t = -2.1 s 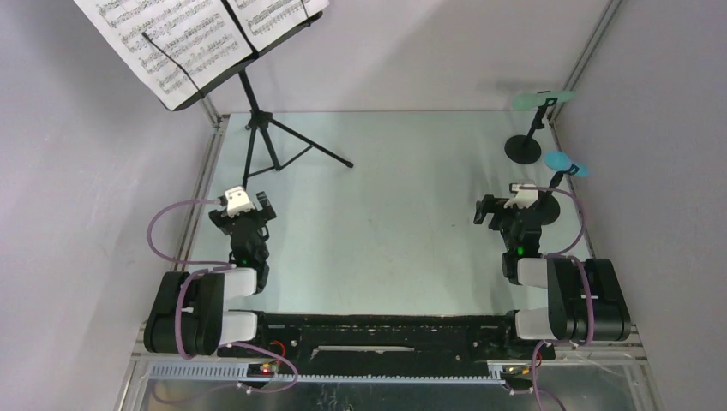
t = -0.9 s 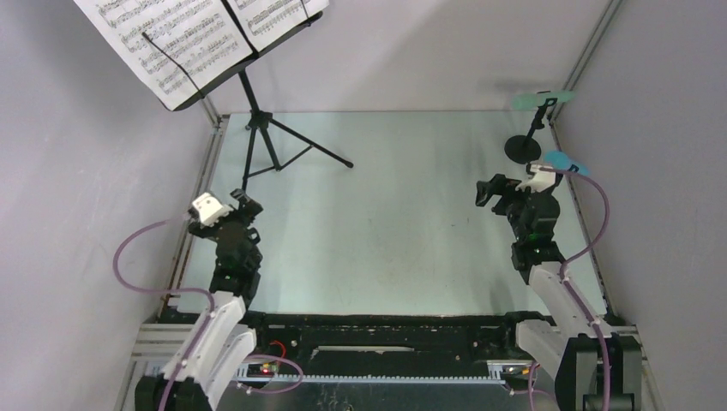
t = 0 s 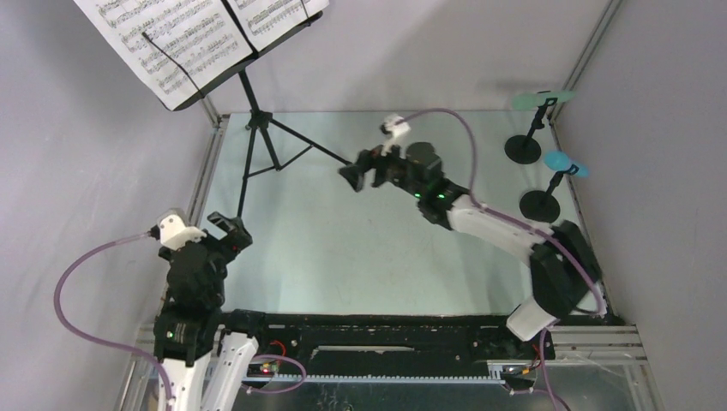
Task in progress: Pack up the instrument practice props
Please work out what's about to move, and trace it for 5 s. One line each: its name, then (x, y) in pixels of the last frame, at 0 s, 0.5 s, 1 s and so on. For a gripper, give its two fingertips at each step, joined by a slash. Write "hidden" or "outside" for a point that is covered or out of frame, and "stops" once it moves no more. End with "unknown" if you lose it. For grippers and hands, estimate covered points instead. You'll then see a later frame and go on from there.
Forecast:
black tripod music stand: (245, 93) (245, 93) (245, 93) (245, 93) (245, 93) (245, 93) (245, 93) (271, 98) (317, 106) (368, 113) (378, 115)
white sheet music page: (169, 45) (169, 45) (169, 45) (169, 45) (169, 45) (169, 45) (169, 45) (198, 49) (251, 55) (307, 59) (317, 60)
white sheet music page: (275, 19) (275, 19) (275, 19) (275, 19) (275, 19) (275, 19) (275, 19) (310, 26) (373, 38) (437, 48) (450, 51)
robot's right gripper: (341, 170)/(365, 156) (270, 135)/(292, 120) (261, 123)/(280, 112) (288, 152)/(303, 133) (291, 139)/(303, 120) (293, 146)/(303, 130) (301, 138)/(302, 135) (320, 147)/(322, 144) (368, 170)/(370, 168) (412, 196)/(415, 194) (407, 209)/(437, 197)

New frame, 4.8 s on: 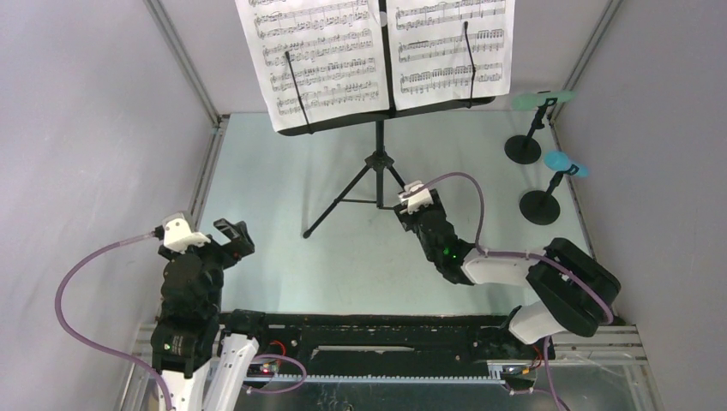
robot's left gripper: (207, 237)/(242, 222) (207, 237)/(241, 222) (205, 230)/(240, 215) (210, 231)/(245, 214) (213, 236)/(248, 218) (184, 203)/(222, 194) (197, 139)/(233, 132) (243, 102)/(281, 101) (261, 93)/(297, 95) (277, 96)/(312, 98) (282, 104)/(318, 104)
robot's right gripper: (406, 204)/(427, 195) (416, 200)/(449, 191) (439, 215)/(472, 208) (441, 240)/(473, 238) (446, 237)/(477, 241) (456, 224)/(483, 226) (460, 218)/(486, 216) (454, 211)/(477, 201) (390, 162)/(417, 145) (378, 77)/(398, 74) (376, 68)/(394, 67)

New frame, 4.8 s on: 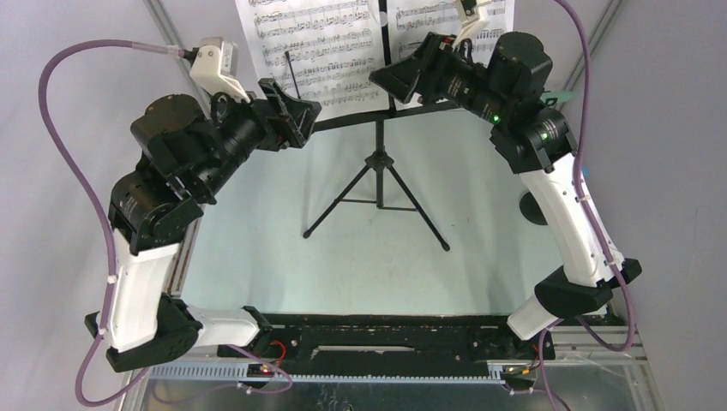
robot's left gripper: (283, 103)/(318, 104) (281, 102)/(318, 101) (281, 103)/(320, 102) (285, 104)/(324, 103) (287, 104)/(327, 103) (289, 105)/(328, 104) (289, 105)/(328, 104) (294, 106)/(333, 107) (298, 107)/(336, 108) stops
robot's right gripper: (373, 73)/(391, 72) (372, 64)/(390, 62) (370, 62)/(388, 59) (362, 68)/(378, 63) (373, 59)/(392, 57) (371, 70)/(388, 67) (368, 94)/(383, 93) (364, 89)/(377, 89) (353, 75)/(363, 76) (349, 51)/(358, 51) (350, 47)/(350, 47)

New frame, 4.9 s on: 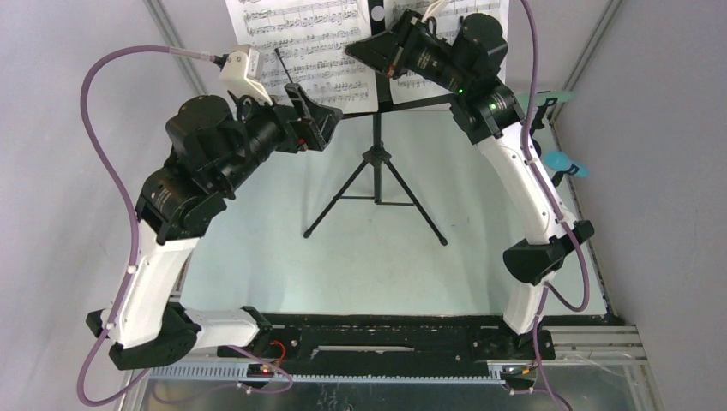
white sheet music page: (306, 58) (306, 59) (313, 59) (349, 65) (406, 108) (413, 186) (417, 200) (452, 204) (478, 217) (491, 220) (492, 220)
robot's left gripper: (301, 109)/(339, 111) (296, 93)/(328, 87) (315, 82)/(320, 81) (312, 84)/(312, 84) (294, 89)/(314, 86) (251, 121)/(287, 121) (223, 187)/(259, 184) (237, 200)/(272, 196) (242, 202)/(278, 198) (243, 203)/(279, 200) (148, 127)/(182, 129)
robot's right gripper: (350, 46)/(351, 46) (351, 47)/(351, 47) (351, 50)/(351, 50) (373, 59)/(373, 59) (456, 132)/(456, 132) (440, 218)/(440, 218) (429, 224)/(429, 224) (489, 214)/(489, 214) (498, 215)/(500, 215) (505, 187)/(534, 197) (508, 161)/(539, 163)

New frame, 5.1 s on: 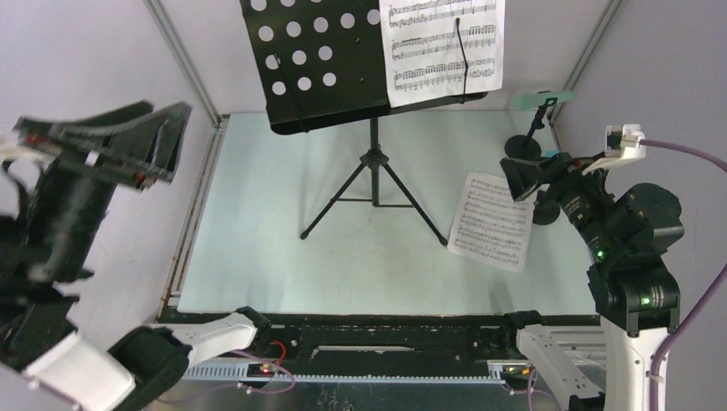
robot's left gripper: (157, 98)/(193, 100) (329, 86)/(371, 95) (373, 60)/(409, 65) (413, 71)/(448, 74) (356, 48)/(392, 44) (368, 53)/(405, 53) (373, 49)/(411, 50) (392, 48)/(428, 52) (405, 45)/(426, 47) (411, 44)/(411, 44) (411, 44)/(411, 44)
robot's right gripper: (504, 156)/(534, 155) (507, 108)/(535, 113) (517, 69)/(529, 78) (510, 63)/(521, 68) (475, 67)/(487, 65) (460, 71)/(473, 70) (461, 73)/(475, 72) (463, 76)/(477, 74) (463, 74)/(477, 72) (461, 56)/(472, 57) (461, 44)/(465, 45)

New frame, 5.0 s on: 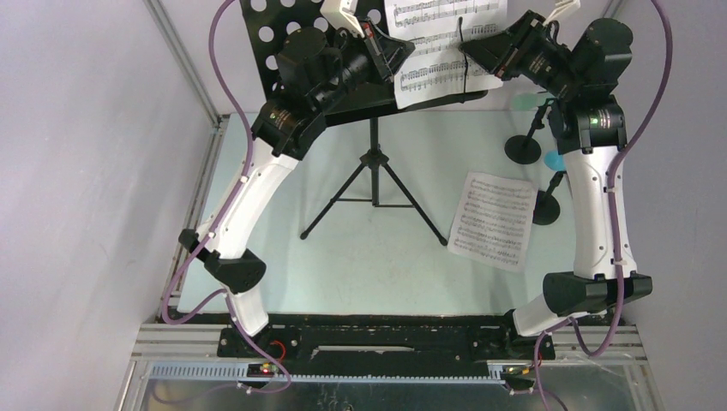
white sheet music page: (446, 49) (445, 49) (391, 54) (335, 65) (358, 110) (384, 149) (384, 153) (424, 175) (465, 181) (483, 202) (487, 205)
robot's left gripper: (411, 44)/(411, 44) (411, 45)/(411, 45) (374, 46)/(374, 46) (309, 74)/(309, 74) (337, 158)/(337, 158) (339, 192)/(339, 192) (341, 195)/(341, 196) (319, 183)/(341, 210) (287, 202)/(315, 226) (296, 212)/(325, 233) (297, 215)/(326, 236)
robot's right gripper: (461, 44)/(465, 45) (458, 46)/(458, 46) (458, 46)/(458, 46) (460, 59)/(470, 59) (451, 150)/(464, 127) (413, 160)/(424, 138) (411, 160)/(411, 160) (457, 180)/(457, 180) (493, 190)/(493, 190) (496, 207)/(496, 207) (504, 200)/(504, 200)

